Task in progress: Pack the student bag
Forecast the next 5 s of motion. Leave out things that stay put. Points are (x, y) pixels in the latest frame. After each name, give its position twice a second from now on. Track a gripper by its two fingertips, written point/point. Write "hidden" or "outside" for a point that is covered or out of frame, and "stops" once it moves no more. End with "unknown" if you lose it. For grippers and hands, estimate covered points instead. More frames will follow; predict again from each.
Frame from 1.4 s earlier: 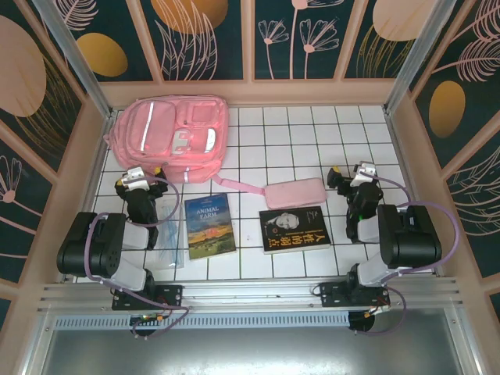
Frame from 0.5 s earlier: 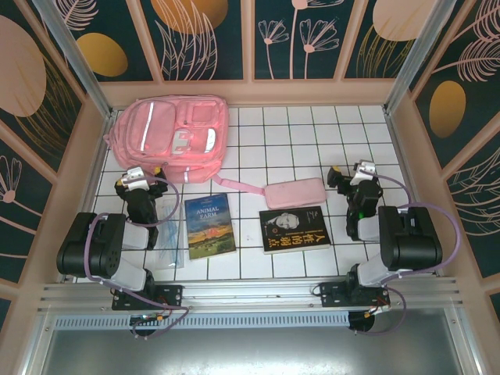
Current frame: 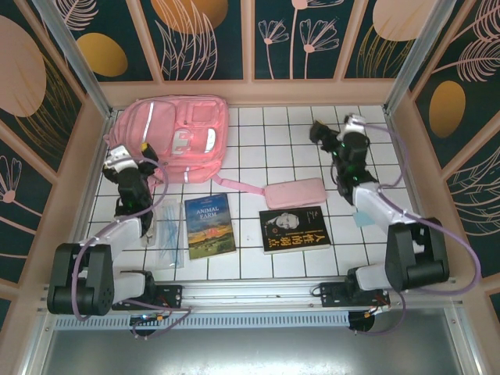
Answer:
pink backpack: (170, 138) (175, 135) (180, 132) (202, 131) (227, 144) (225, 144) (227, 141) (228, 139) (234, 132) (235, 127) (243, 125)
robot's left gripper: (114, 159)/(141, 146) (126, 170)/(146, 152) (131, 183)/(150, 165) (136, 184)/(155, 166) (162, 183)/(176, 165) (172, 179)/(185, 161) (179, 170)/(186, 161) (183, 170)/(190, 160) (179, 157)/(195, 145) (188, 160)/(207, 154) (186, 162)/(211, 156)
robot's right gripper: (319, 123)/(344, 131) (226, 144)/(243, 150) (215, 149)/(216, 149) (254, 119)/(255, 120) (287, 115)/(301, 125) (268, 149)/(279, 160) (268, 150)/(279, 163) (268, 157)/(271, 160) (268, 145)/(268, 146) (267, 128)/(267, 128) (289, 144)/(289, 144)

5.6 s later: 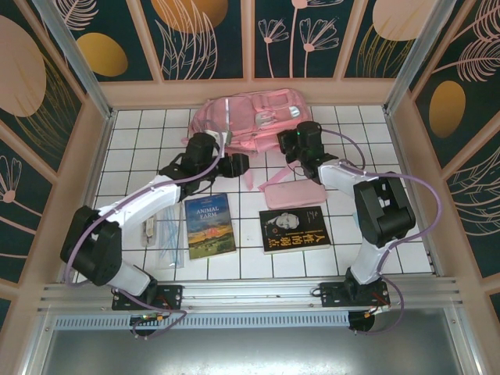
pink backpack: (251, 122) (249, 121) (249, 120) (249, 120) (249, 120) (249, 120) (251, 122) (257, 125) (264, 133) (271, 137) (274, 137)
robot's left gripper: (233, 159)/(247, 160) (247, 165)/(255, 167) (245, 152)/(256, 155) (245, 146)/(252, 148) (249, 149)/(250, 149) (242, 151)/(242, 151) (224, 155)/(225, 155) (226, 163)/(226, 163) (241, 168)/(241, 168) (257, 173)/(258, 173) (257, 176)/(258, 176)
robot's right gripper: (279, 135)/(280, 136) (278, 133)/(278, 134) (277, 130)/(277, 131) (277, 128)/(277, 129) (278, 128)/(278, 129) (279, 131)/(279, 131) (282, 135)/(282, 136) (289, 136)/(289, 137) (296, 135)/(302, 153) (280, 157)/(287, 174) (272, 165)/(275, 177)

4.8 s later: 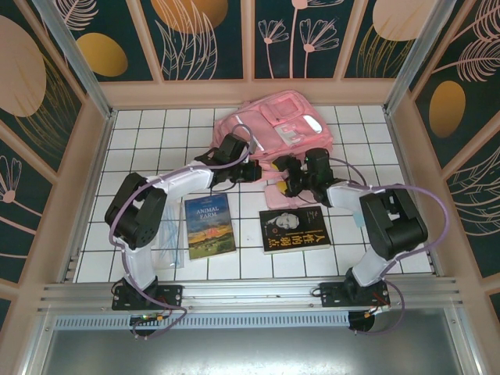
pink backpack: (273, 137) (275, 136) (276, 136) (278, 135) (283, 134) (291, 134) (297, 134) (297, 134) (291, 132) (287, 133) (287, 133)
robot's left gripper: (259, 174)/(260, 174) (251, 176)/(251, 176) (217, 164)/(218, 164) (240, 171)/(240, 171) (266, 178)/(267, 179) (287, 178)/(288, 178) (305, 181)/(305, 181) (284, 178)/(292, 180) (284, 179)/(302, 182) (280, 171)/(297, 170) (282, 174)/(291, 165)
robot's right gripper: (272, 165)/(278, 182) (272, 169)/(272, 170) (277, 165)/(278, 165) (287, 152)/(287, 152) (299, 153)/(299, 154) (321, 144)/(321, 145) (336, 142)/(347, 154) (315, 162)/(325, 177) (307, 167)/(307, 167) (301, 165)/(301, 165) (297, 167)/(298, 167)

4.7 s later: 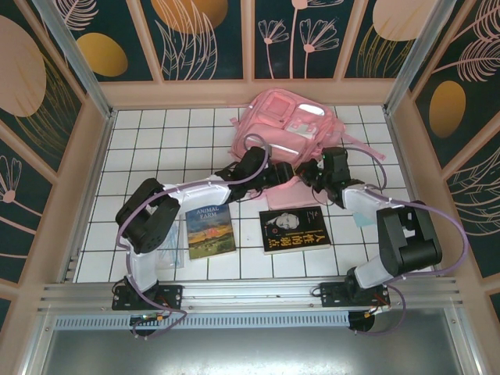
robot's left gripper: (276, 177)/(290, 171) (285, 177)/(291, 167) (284, 181)/(287, 174) (284, 178)/(286, 172) (284, 178)/(286, 167) (284, 175)/(285, 163) (286, 175)/(288, 163) (285, 180)/(289, 167) (287, 177)/(288, 175) (279, 183)/(279, 183) (272, 186)/(273, 186)

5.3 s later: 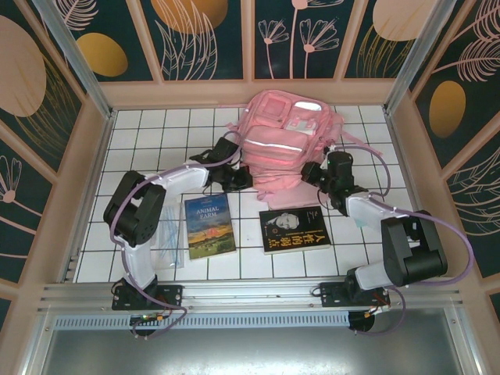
pink backpack: (286, 139) (261, 142) (250, 142) (250, 140) (252, 138) (253, 137) (253, 139) stops
robot's left gripper: (250, 185)/(250, 185) (249, 189)/(249, 189) (287, 179)/(287, 179) (283, 182)/(284, 182) (245, 181)/(245, 181) (216, 171)/(217, 171) (186, 175)/(210, 165) (179, 224)/(199, 211) (189, 228)/(201, 218) stops
robot's right gripper: (305, 167)/(305, 167) (302, 146)/(303, 147) (311, 132)/(329, 148) (291, 165)/(295, 170) (300, 155)/(301, 156) (298, 155)/(299, 156) (288, 161)/(306, 175) (242, 200)/(256, 201) (224, 216)/(233, 215) (224, 212)/(230, 212) (222, 211)/(229, 210)

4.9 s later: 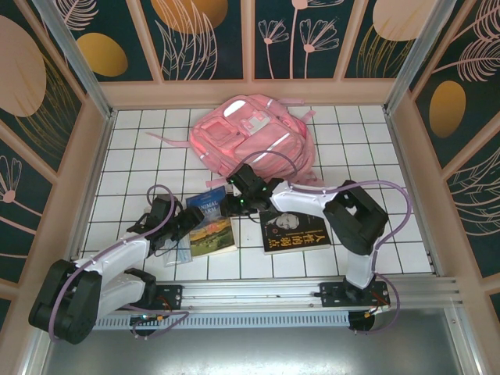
Animal Farm book: (210, 223) (210, 222) (216, 214) (225, 202) (222, 195) (215, 179) (208, 163) (209, 150) (219, 144) (275, 129) (336, 126)
robot's left gripper: (189, 227)/(201, 216) (190, 225)/(202, 214) (185, 219)/(204, 205) (198, 207)/(210, 194) (216, 201)/(218, 192) (216, 190)/(216, 189) (191, 158)/(191, 157) (195, 148)/(195, 147) (202, 149)/(203, 147) (230, 143)/(242, 132) (266, 142)/(283, 146)
robot's right gripper: (223, 211)/(229, 211) (216, 213)/(222, 213) (224, 203)/(224, 203) (228, 188)/(228, 188) (235, 191)/(235, 191) (239, 187)/(251, 192) (234, 170)/(252, 179) (221, 163)/(232, 177) (224, 161)/(225, 164) (272, 138)/(273, 140) (340, 136)/(342, 138)

